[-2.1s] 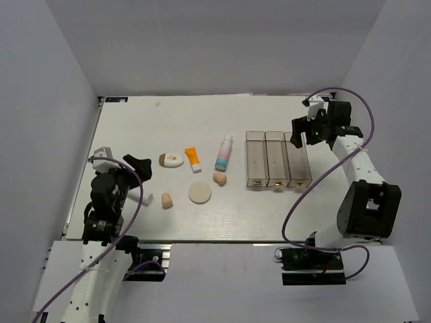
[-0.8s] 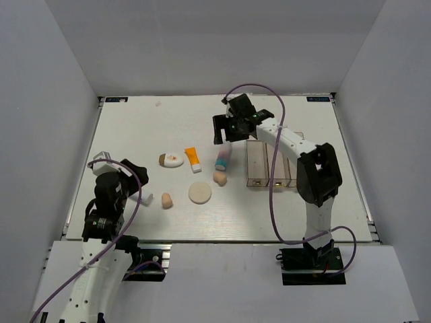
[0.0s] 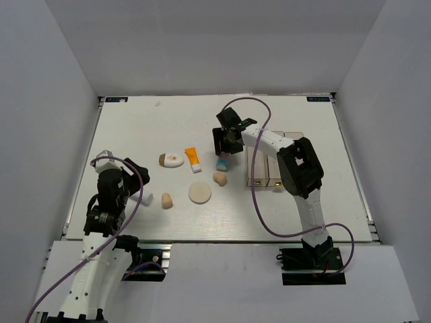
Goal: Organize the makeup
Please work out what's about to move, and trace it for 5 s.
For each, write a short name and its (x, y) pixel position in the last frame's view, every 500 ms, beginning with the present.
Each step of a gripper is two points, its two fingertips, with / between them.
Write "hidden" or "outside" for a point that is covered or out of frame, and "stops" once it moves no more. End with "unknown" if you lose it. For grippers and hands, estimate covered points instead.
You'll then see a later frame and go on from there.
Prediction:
pink and teal spray bottle: (224, 153) (228, 139) (243, 122) (293, 135) (298, 148) (298, 158) (295, 161) stops
white spray bottle: (136, 196) (136, 196) (136, 196) (136, 196) (136, 196) (136, 196) (134, 196) (135, 193) (172, 156) (228, 130) (276, 132)
robot's left gripper: (130, 179)/(145, 169) (131, 181)/(144, 171) (132, 194)/(144, 182) (130, 196)/(143, 182) (130, 196)/(143, 181) (130, 198)/(144, 184) (130, 203)/(143, 190) (134, 201)/(141, 193) (163, 169)/(171, 164) (229, 134)/(235, 132) (280, 147)/(286, 145)
robot's right gripper: (218, 154)/(231, 153) (214, 154)/(223, 152) (242, 119)/(252, 117) (286, 140)/(296, 139) (294, 158)/(304, 157) (290, 157)/(306, 156) (292, 146)/(303, 144) (287, 145)/(300, 142) (290, 142)/(290, 142) (300, 138)/(300, 138) (316, 132)/(316, 132)

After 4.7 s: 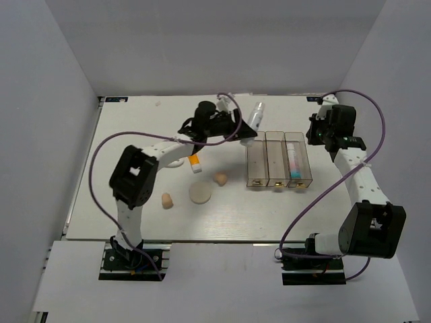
white spray bottle: (253, 124) (288, 136) (292, 140) (295, 144) (299, 146) stops
beige gourd-shaped makeup sponge: (220, 178) (220, 178) (220, 178) (220, 178) (220, 178) (220, 178) (220, 178) (220, 178) (220, 178) (225, 168) (267, 150)
robot's left gripper: (251, 136)/(257, 134) (287, 147)/(293, 144) (294, 145)/(301, 141) (293, 154)/(301, 149) (293, 153)/(304, 147) (288, 141)/(292, 139) (202, 143)/(213, 137) (151, 194)/(164, 180) (150, 204)/(164, 190) (158, 209)/(173, 197) (164, 201)/(180, 193)
robot's right gripper: (308, 134)/(308, 134) (319, 132)/(319, 132) (323, 134)/(323, 134) (323, 135)/(323, 135) (321, 136)/(321, 136) (303, 135)/(310, 134) (251, 163)/(255, 156) (216, 172)/(223, 163) (218, 181)/(221, 177) (224, 168)/(225, 168) (266, 149)/(266, 149)

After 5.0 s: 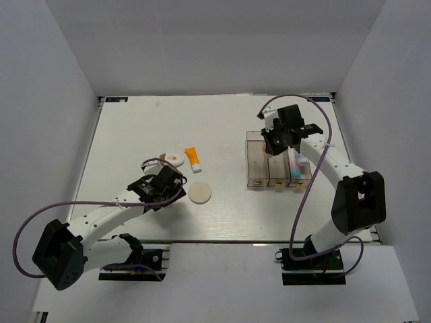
beige gourd-shaped makeup sponge: (268, 149) (277, 168) (274, 174) stops
beige egg-shaped makeup sponge: hidden hidden hidden hidden (263, 138) (276, 149) (282, 160) (280, 165) (279, 166) (279, 166) hidden
robot's left gripper: (164, 201)/(180, 193) (162, 203)/(178, 195) (164, 204)/(168, 202) (189, 173)/(189, 173) (262, 145)/(262, 145) (285, 157)/(285, 157) (273, 158)/(280, 157) (272, 155)/(280, 154) (244, 141)/(244, 141) (173, 179)/(187, 172) (155, 193)/(169, 182)
robot's right gripper: (268, 150)/(268, 150) (270, 160)/(281, 154) (269, 155)/(280, 149) (270, 145)/(281, 139) (290, 134)/(290, 134) (295, 135)/(295, 135) (292, 135)/(295, 135) (289, 135)/(293, 135) (261, 153)/(264, 150) (214, 178)/(219, 170) (202, 190)/(208, 182)

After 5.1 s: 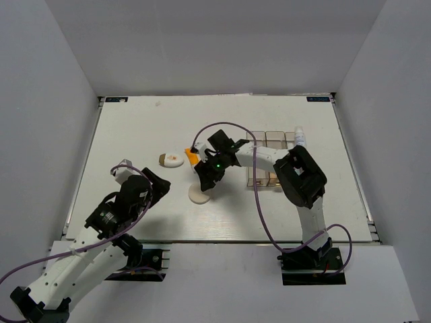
round cream powder puff: (199, 192) (200, 193) (232, 147) (278, 145) (280, 147) (276, 150) stops
orange tube with white cap: (193, 159) (193, 159) (193, 159) (193, 159) (193, 159) (193, 159) (193, 159) (193, 159) (206, 159) (250, 143) (259, 163)
robot's left gripper: (155, 193)/(169, 182) (154, 195)/(168, 184) (161, 191)/(175, 180) (162, 189)/(178, 178) (162, 187)/(179, 178) (178, 163)/(188, 159) (187, 149)/(201, 147) (186, 161)/(199, 160) (202, 160)/(207, 160) (251, 141)/(254, 141) (260, 152)/(270, 149)
robot's right gripper: (202, 190)/(207, 183) (205, 189)/(205, 189) (237, 141)/(237, 141) (287, 139)/(287, 139) (284, 145)/(288, 143) (283, 137)/(283, 137) (276, 134)/(277, 134) (274, 135)/(275, 135) (274, 134)/(276, 133) (277, 129)/(281, 128) (282, 129)/(286, 127)

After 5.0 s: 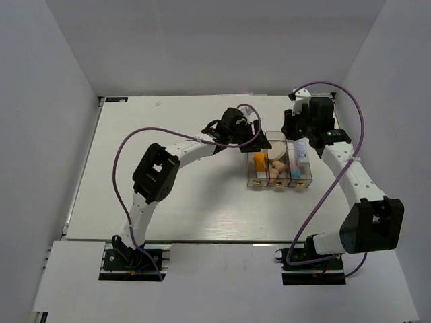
white oval bottle with brown cap: hidden (169, 160) (169, 160) (169, 159) (167, 157) (190, 150) (249, 144) (259, 149) (257, 147) (255, 158) (255, 161)
robot's left gripper: (261, 150)/(271, 147) (222, 145)/(222, 145) (161, 170)/(179, 161) (161, 164)/(178, 156) (159, 163)/(172, 156) (186, 157)/(199, 151) (248, 146)/(257, 143) (256, 151)/(266, 148) (255, 149)/(266, 146) (253, 150)/(266, 147) (216, 138)/(232, 136)
robot's right gripper: (282, 129)/(286, 128) (277, 135)/(279, 134) (270, 140)/(278, 135) (270, 140)/(278, 136) (270, 141)/(278, 137) (272, 140)/(277, 138) (277, 138)/(277, 138) (278, 137)/(278, 137) (278, 137)/(279, 136) (278, 137)/(280, 136) (270, 139)/(287, 132)

